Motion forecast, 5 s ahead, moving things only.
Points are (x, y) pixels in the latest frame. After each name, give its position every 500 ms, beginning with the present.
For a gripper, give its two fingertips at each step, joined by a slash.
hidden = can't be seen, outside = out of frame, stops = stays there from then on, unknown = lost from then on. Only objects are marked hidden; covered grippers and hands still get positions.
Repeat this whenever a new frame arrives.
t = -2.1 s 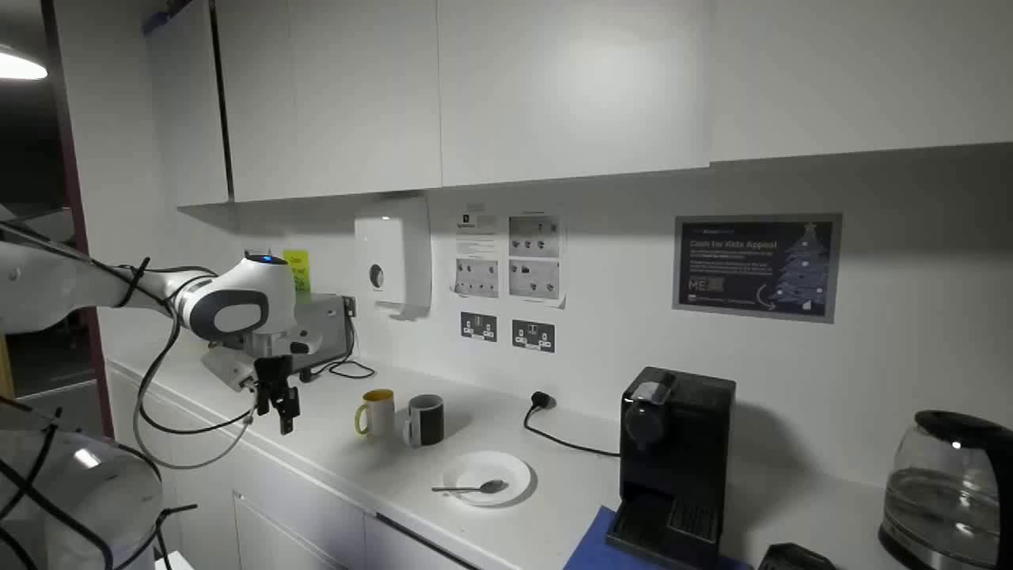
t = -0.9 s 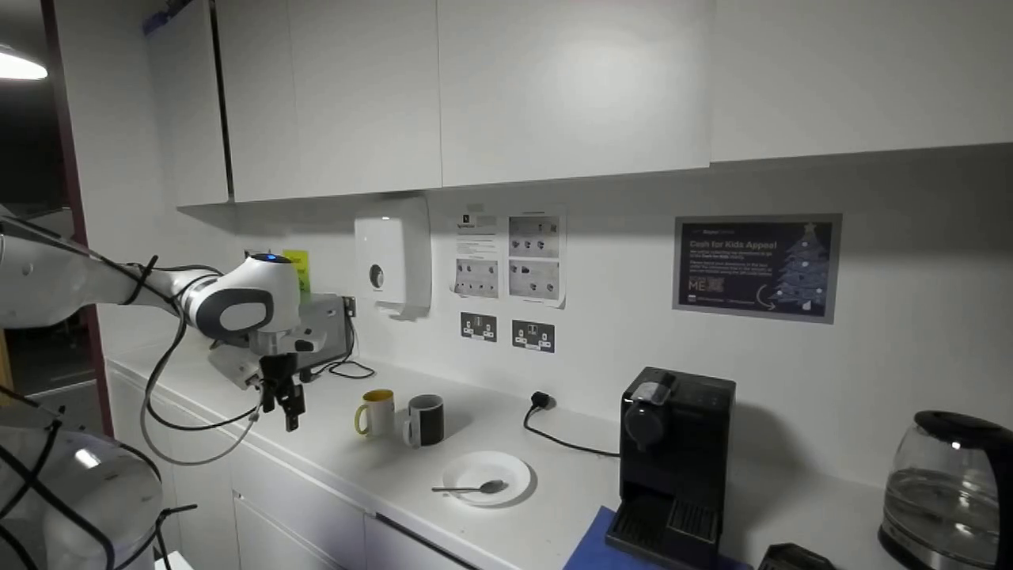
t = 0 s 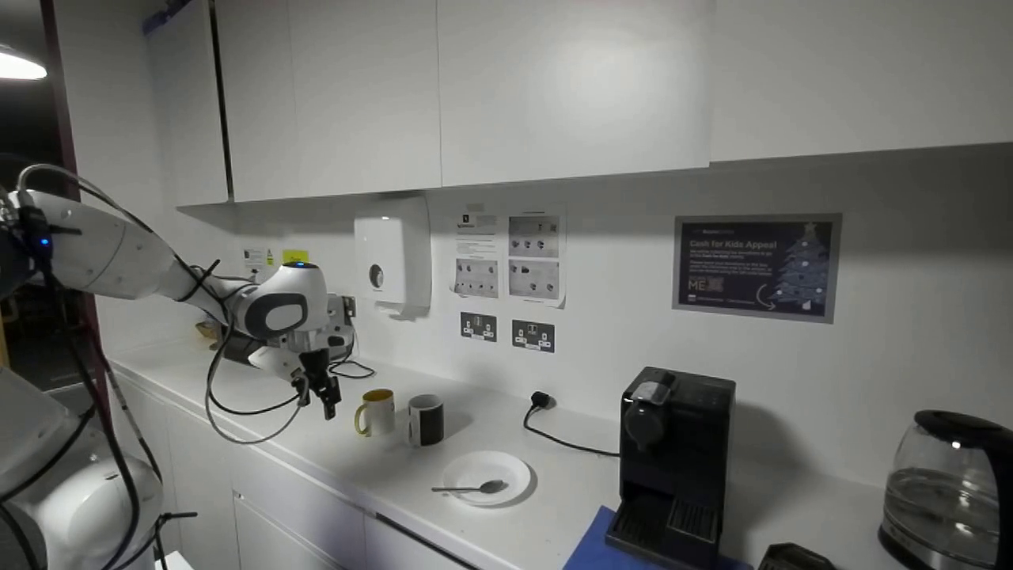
white mug with yellow handle: (377, 413) (377, 413) (377, 413) (377, 413) (377, 413) (374, 413) (371, 413) (365, 412) (356, 409) stops
gripper: (331, 417)/(307, 405) (352, 414)/(329, 404) (369, 415)/(346, 404) (379, 414)/(356, 405) (381, 414)/(358, 406) (373, 417)/(359, 412) (360, 418)/(357, 417) (353, 417)/(350, 416) (345, 416)/(342, 415) (340, 413)/(337, 412) (344, 410)/(334, 406)

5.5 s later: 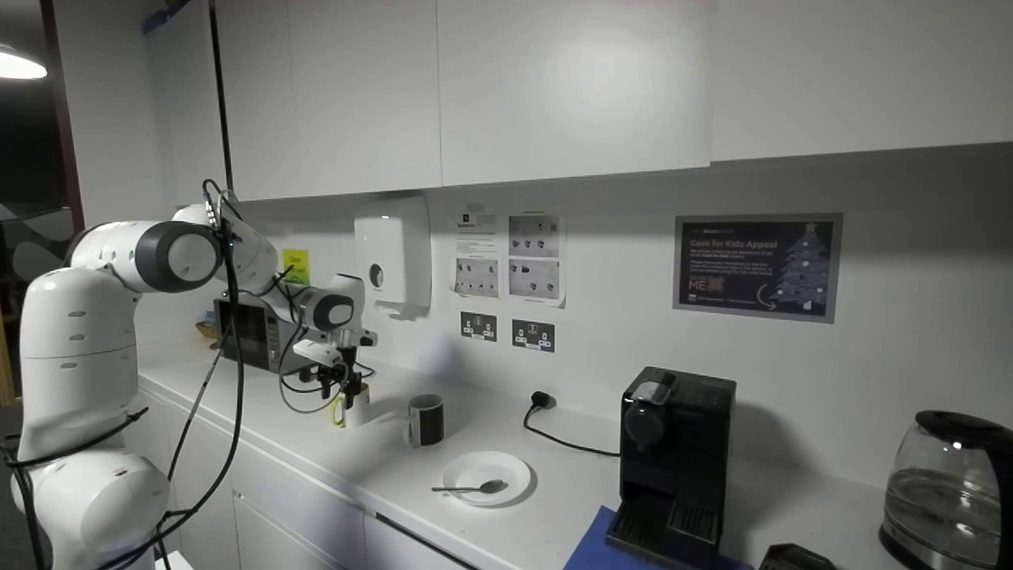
grey and black mug: (424, 420) (424, 420) (424, 420) (424, 420) (424, 420) (424, 419) (416, 416) (399, 411) (390, 409) stops
gripper: (348, 409)/(327, 399) (369, 409)/(348, 397) (402, 416)/(378, 407) (417, 423)/(389, 418) (418, 431)/(396, 428) (412, 433)/(405, 432) (407, 430)/(400, 430) (386, 424)/(380, 423) (378, 422)/(371, 421) (377, 422)/(371, 421) (376, 427)/(361, 424)

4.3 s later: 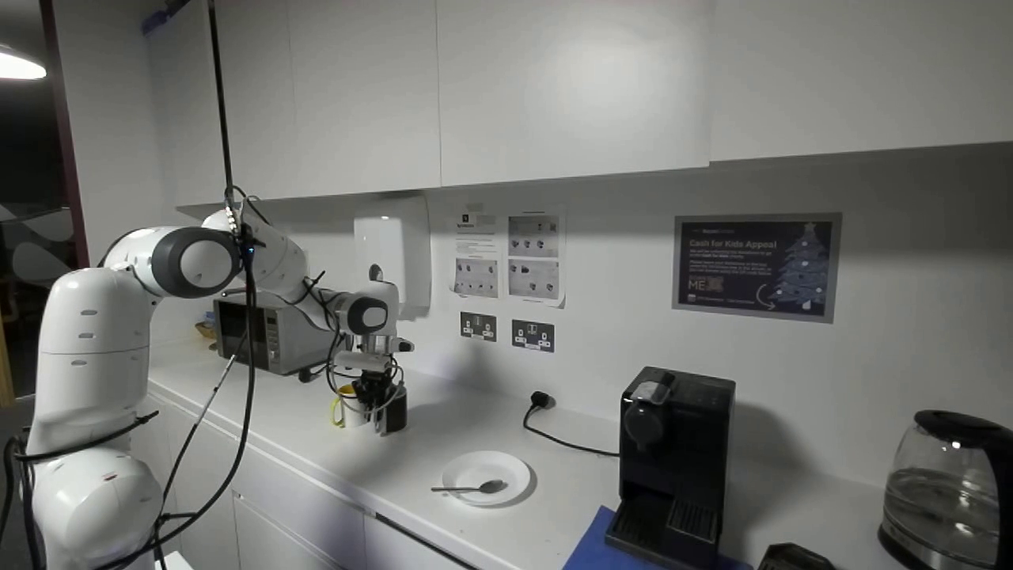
gripper: (377, 422)/(371, 421) (376, 423)/(369, 422) (373, 425)/(350, 420) (357, 404)/(330, 398) (336, 402)/(312, 394) (337, 407)/(316, 397) (345, 414)/(323, 406) (352, 410)/(330, 403) (347, 411)/(337, 408) stops

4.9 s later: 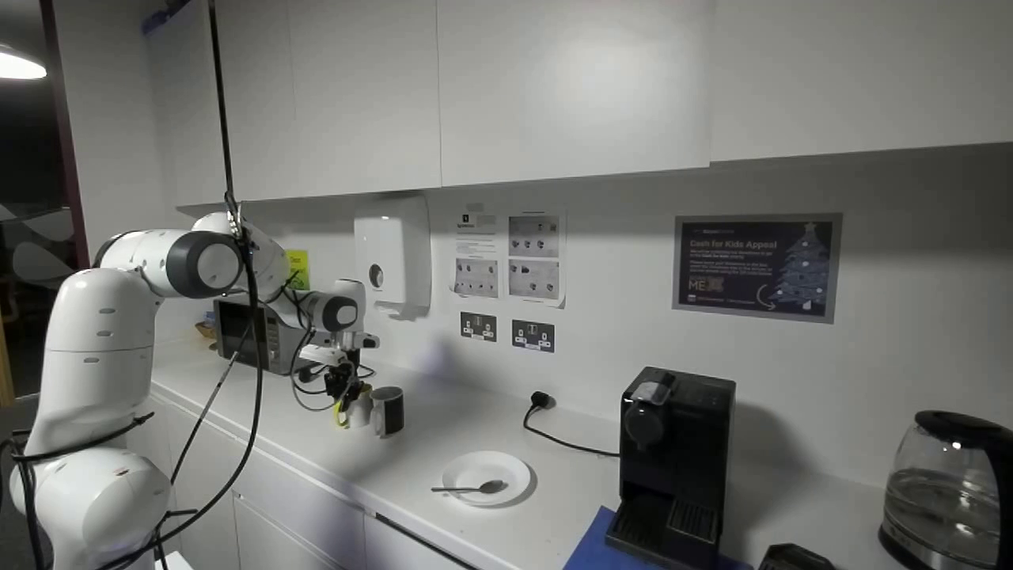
white mug with yellow handle: (355, 405) (356, 405) (355, 405) (355, 405) (352, 404) (347, 398) (340, 390) stops
gripper: (344, 412)/(341, 412) (351, 411)/(336, 406) (348, 408)/(337, 405) (344, 408)/(339, 406) (342, 407)/(337, 406) (337, 400)/(332, 398) (329, 392)/(325, 390) stops

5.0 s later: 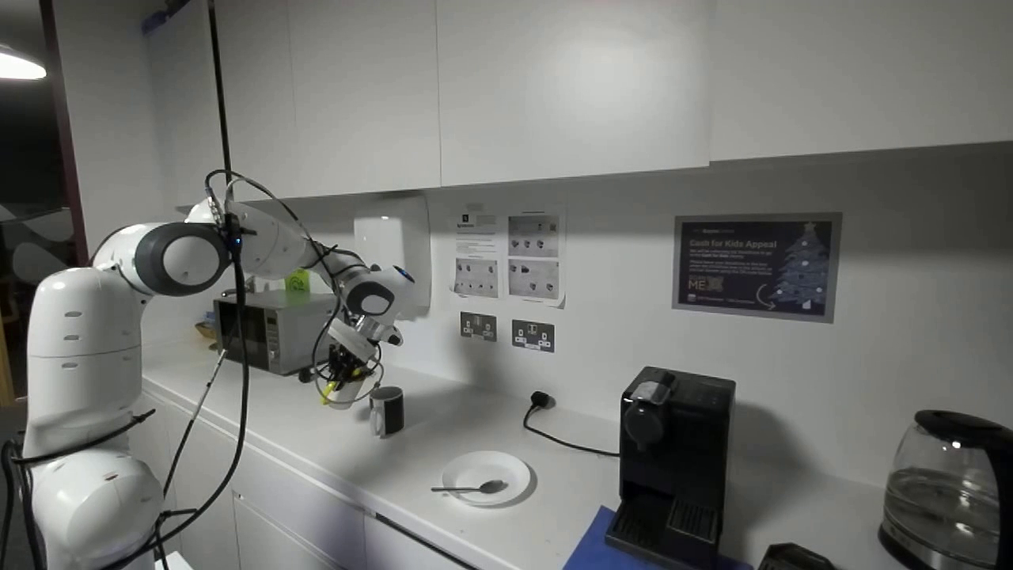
white mug with yellow handle: (344, 385) (347, 381) (350, 376) (351, 373) (350, 372) stops
gripper: (336, 391)/(331, 387) (341, 386)/(337, 382) (343, 384)/(339, 379) (345, 380)/(341, 375) (345, 379)/(342, 373) (345, 379)/(342, 374) (346, 380)/(344, 374) (345, 380)/(343, 374) (343, 377)/(342, 371) (345, 374)/(344, 368) (351, 374)/(350, 367)

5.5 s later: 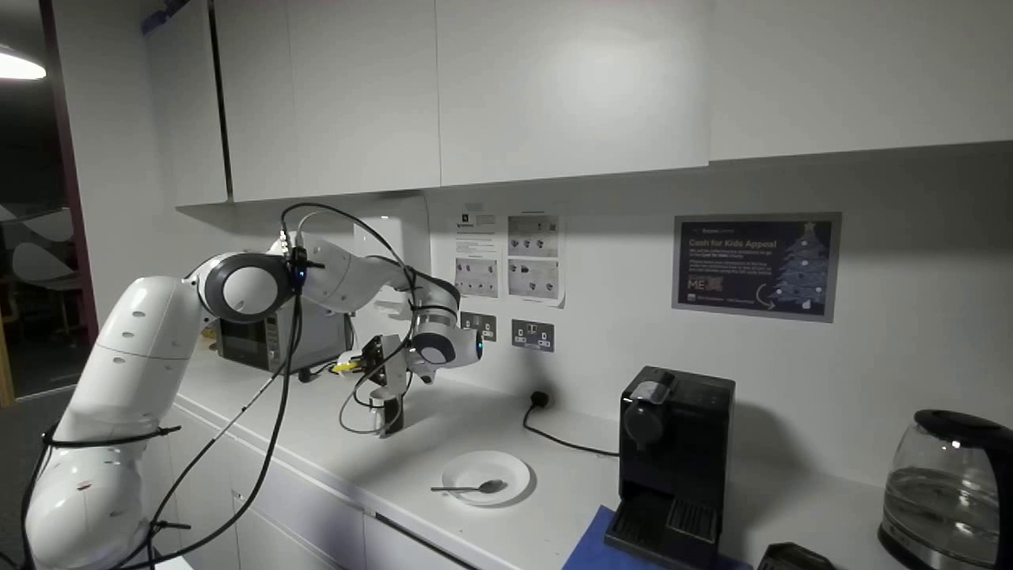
gripper: (351, 371)/(350, 364) (350, 367)/(350, 360) (348, 361)/(348, 355) (345, 357)/(345, 350) stops

